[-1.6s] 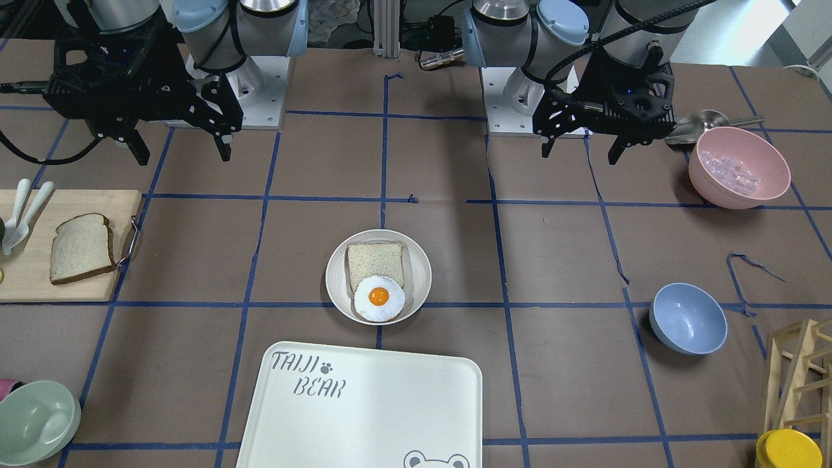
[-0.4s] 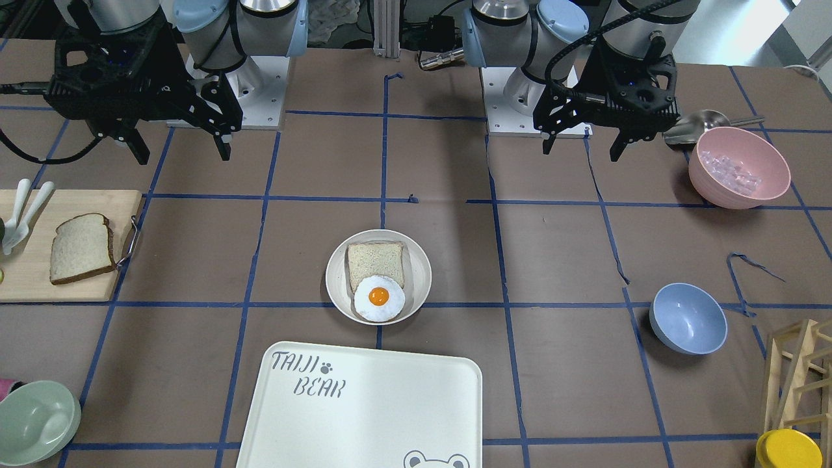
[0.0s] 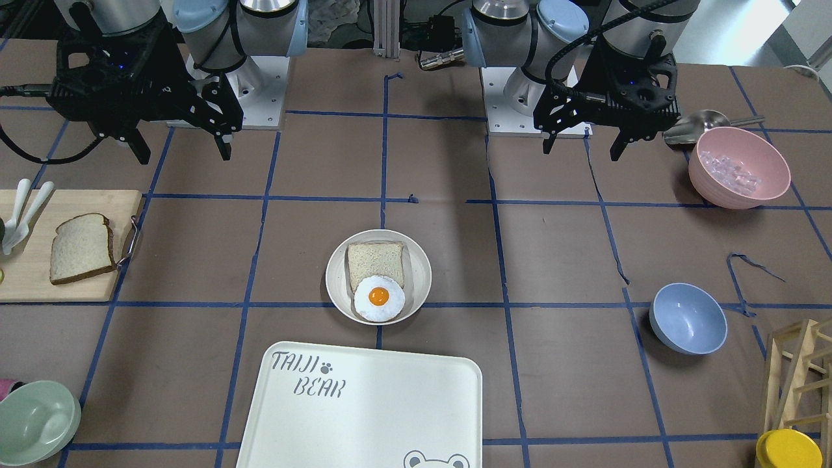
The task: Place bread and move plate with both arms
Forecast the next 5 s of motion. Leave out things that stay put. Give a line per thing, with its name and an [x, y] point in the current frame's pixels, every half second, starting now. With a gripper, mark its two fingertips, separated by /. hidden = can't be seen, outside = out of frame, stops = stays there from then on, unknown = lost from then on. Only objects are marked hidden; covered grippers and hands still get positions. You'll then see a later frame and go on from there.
bread slice with dark crust: [82, 248] [82, 248] [82, 248] [82, 248] [82, 248] [82, 248] [82, 248] [82, 248] [82, 248] [82, 248] [118, 245]
robot's right gripper: [225, 156]/[151, 159] [220, 160]/[146, 163] [204, 168]/[133, 170] [157, 201]/[94, 194] [148, 235]/[91, 227] [142, 251]/[94, 248] [126, 260]/[88, 259] [118, 260]/[90, 259] [110, 259]/[99, 259] [105, 259]/[105, 259] [90, 252]/[89, 252]

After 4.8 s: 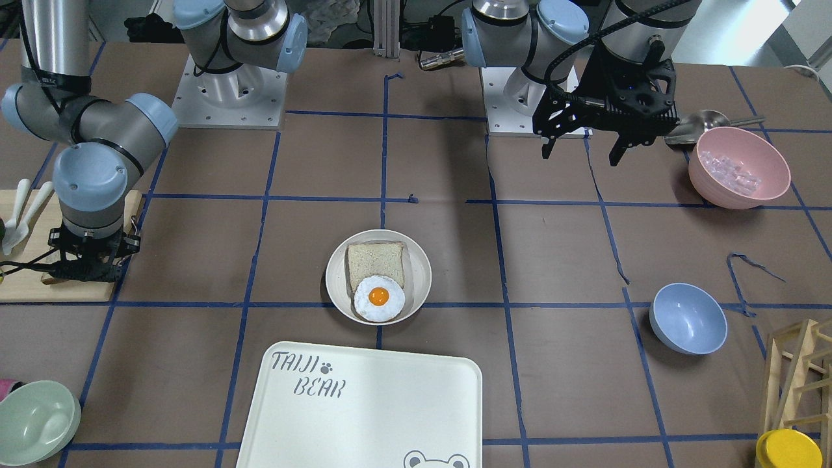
bread slice with dark crust: [82, 248] [155, 242] [229, 236] [296, 232] [313, 248] [331, 264] [348, 279] [362, 296] stops
robot's left gripper: [608, 162]/[546, 156] [609, 161]/[547, 156] [609, 161]/[547, 155] [608, 161]/[547, 155] [608, 162]/[546, 156] [608, 162]/[546, 156] [608, 162]/[547, 156] [608, 163]/[546, 157] [607, 164]/[546, 158] [604, 177]/[544, 171] [594, 210]/[537, 204]
robot's right gripper: [98, 257]/[98, 257] [94, 244]/[94, 244] [160, 220]/[160, 220] [308, 208]/[307, 208] [355, 212]/[355, 212] [358, 244]/[358, 244] [364, 256]/[363, 256] [392, 257]/[384, 257] [391, 262]/[360, 264] [280, 248]/[212, 257] [252, 184]/[180, 195]

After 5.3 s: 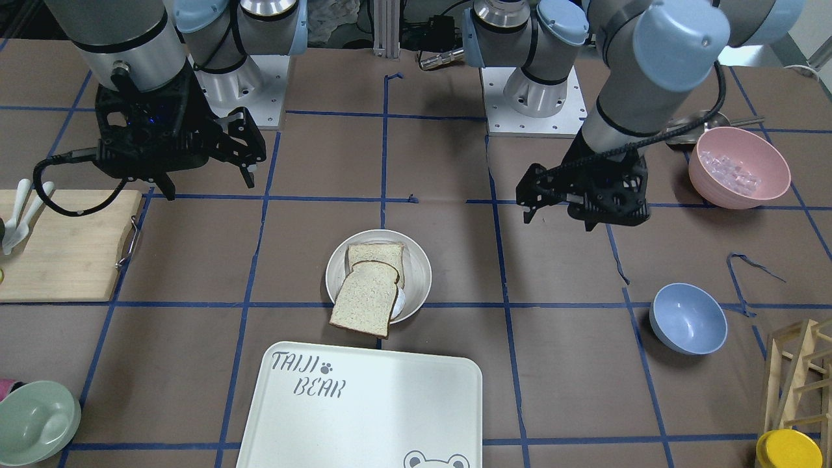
bread slice with dark crust: [365, 299] [365, 299] [365, 299] [364, 298] [362, 297] [359, 295] [350, 313] [339, 336] [332, 369] [339, 433] [342, 440]
round white plate: [378, 276] [378, 276] [378, 276] [377, 275] [376, 273] [375, 272] [367, 288] [359, 309] [354, 340] [359, 404] [359, 407]
pale square bread slice: [376, 266] [376, 266] [376, 266] [375, 266] [374, 264] [373, 263] [366, 278] [358, 298] [353, 328] [359, 390] [358, 393]
fried egg: [378, 298] [378, 298] [378, 298] [377, 297] [376, 295] [375, 294] [368, 312] [361, 335] [357, 368] [364, 436] [366, 438]
robot's left gripper: [560, 252]/[508, 244] [505, 277]/[459, 270] [471, 283]/[431, 276] [454, 279]/[421, 273] [442, 278]/[427, 274] [428, 274]/[426, 274] [419, 275]/[418, 274] [415, 298]/[413, 298] [414, 362]/[413, 361] [423, 404]/[421, 404] [435, 412]/[414, 410]

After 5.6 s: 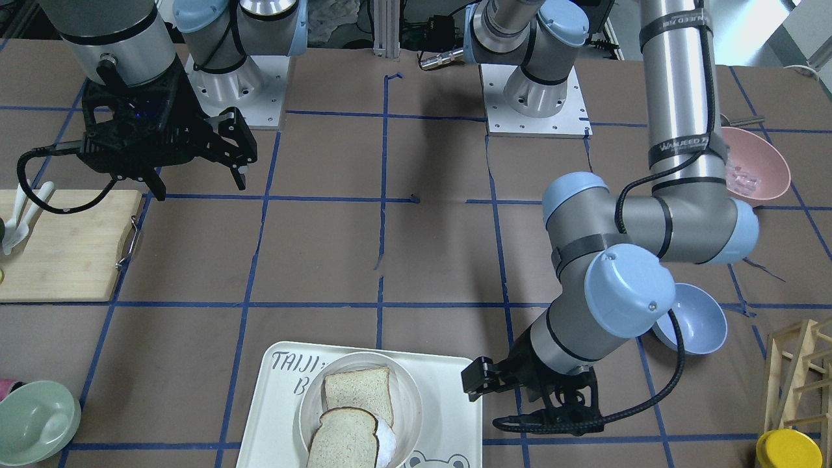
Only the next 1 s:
robot's left gripper: [522, 397]/[469, 397] [593, 322]/[534, 328] [617, 240]/[559, 247]

